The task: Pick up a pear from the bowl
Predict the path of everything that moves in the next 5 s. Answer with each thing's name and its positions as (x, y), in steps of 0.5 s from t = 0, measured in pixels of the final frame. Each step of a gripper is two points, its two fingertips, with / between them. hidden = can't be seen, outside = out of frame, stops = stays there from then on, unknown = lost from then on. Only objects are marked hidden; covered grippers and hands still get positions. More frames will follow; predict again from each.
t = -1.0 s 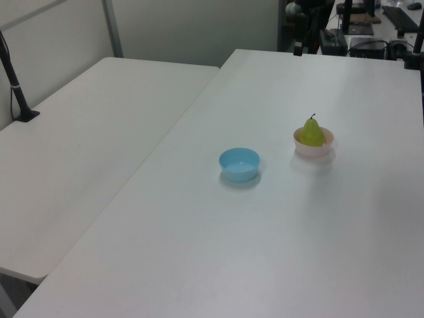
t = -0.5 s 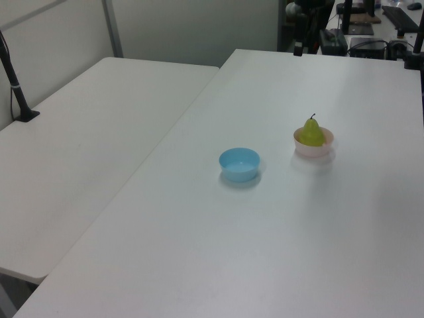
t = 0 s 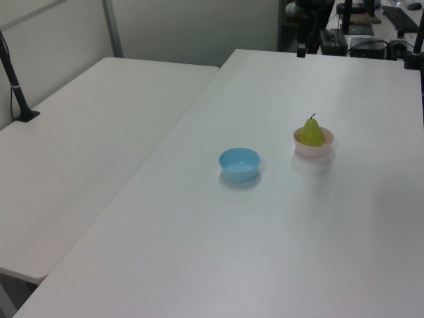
green pear: (312, 133) (312, 133) (312, 133) (311, 134) (309, 134) (308, 124) (309, 88) (305, 64) (307, 69) (300, 88) (297, 97)
gripper: (306, 47)/(301, 57) (312, 58)/(321, 71) (315, 105)/(326, 119) (310, 122)/(321, 136) (309, 128)/(317, 139) (307, 121)/(316, 132) (309, 81)/(318, 90) (307, 57)/(311, 67) (313, 62)/(315, 70) (303, 84)/(303, 93) (300, 92)/(300, 101)

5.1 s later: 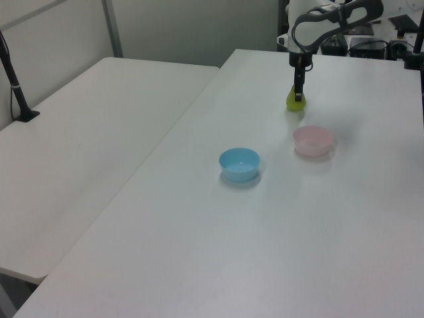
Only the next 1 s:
gripper: (300, 90)/(299, 101) (304, 63)/(300, 75) (318, 29)/(313, 40)

